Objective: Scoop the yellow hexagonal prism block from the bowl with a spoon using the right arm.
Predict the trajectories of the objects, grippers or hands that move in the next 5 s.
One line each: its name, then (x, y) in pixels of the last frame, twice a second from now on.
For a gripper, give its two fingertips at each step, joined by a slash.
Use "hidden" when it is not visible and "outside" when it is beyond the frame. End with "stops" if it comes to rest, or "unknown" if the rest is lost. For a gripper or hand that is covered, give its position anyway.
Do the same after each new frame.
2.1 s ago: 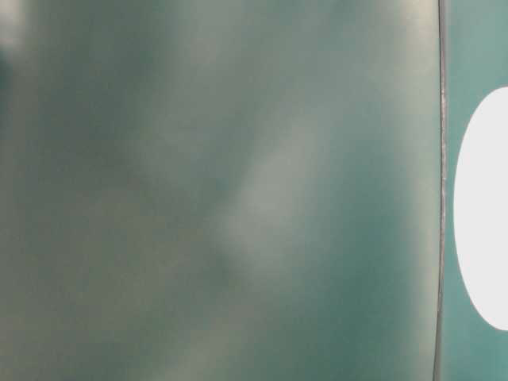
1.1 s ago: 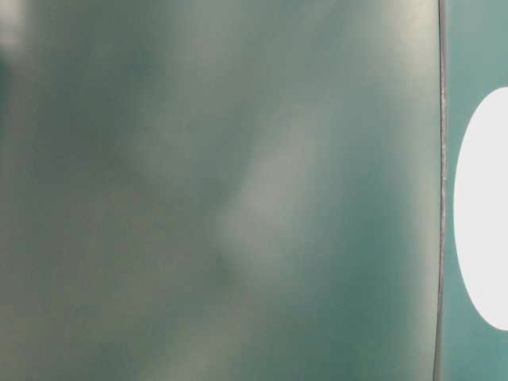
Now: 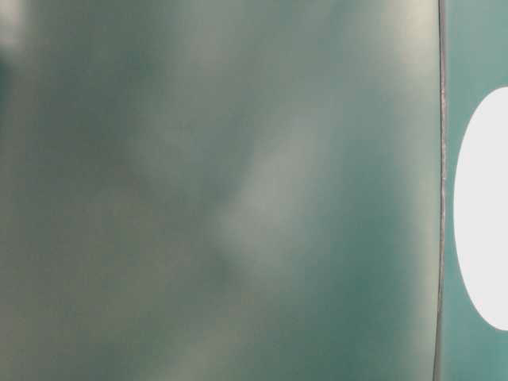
red plastic spoon: hidden hidden (498, 28) (456, 54) (467, 99) (485, 112) (502, 102) (500, 125) (497, 148) (493, 168) (489, 188)
robot's right gripper: outside outside outside outside/(397, 5) (417, 57)/(411, 72) (464, 95)/(452, 108) (492, 97)/(478, 107) (493, 122)/(477, 127) (479, 144)/(464, 145) (481, 160)/(465, 161) (474, 178)/(459, 178)

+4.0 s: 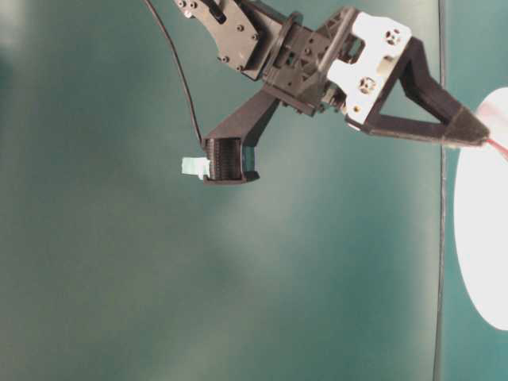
red plastic spoon: (497, 148) (493, 167) (489, 187) (486, 203) (485, 204) (483, 207) (484, 208) (492, 202) (500, 195) (492, 198) (472, 202)
yellow hexagonal prism block: hidden hidden hidden (506, 296) (506, 297) (505, 300) (503, 302) hidden hidden hidden (474, 251)
robot's right gripper: (478, 144)/(464, 145) (481, 158)/(466, 159) (474, 178)/(459, 178) (457, 192)/(444, 190) (457, 192)/(444, 191) (446, 193)/(434, 191) (445, 193)/(434, 191) (464, 189)/(448, 186) (486, 185)/(465, 182) (481, 167)/(458, 167) (464, 150)/(441, 151)

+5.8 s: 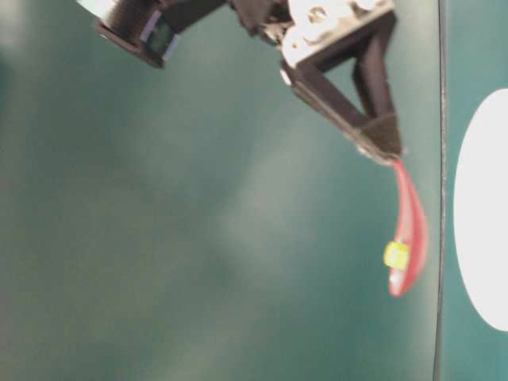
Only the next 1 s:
red plastic spoon: (405, 206) (359, 190) (313, 174)
yellow hexagonal prism block: (396, 256) (350, 235) (305, 214)
robot's right gripper: (386, 153)/(373, 154) (304, 119)/(303, 125) (275, 116)/(277, 121)

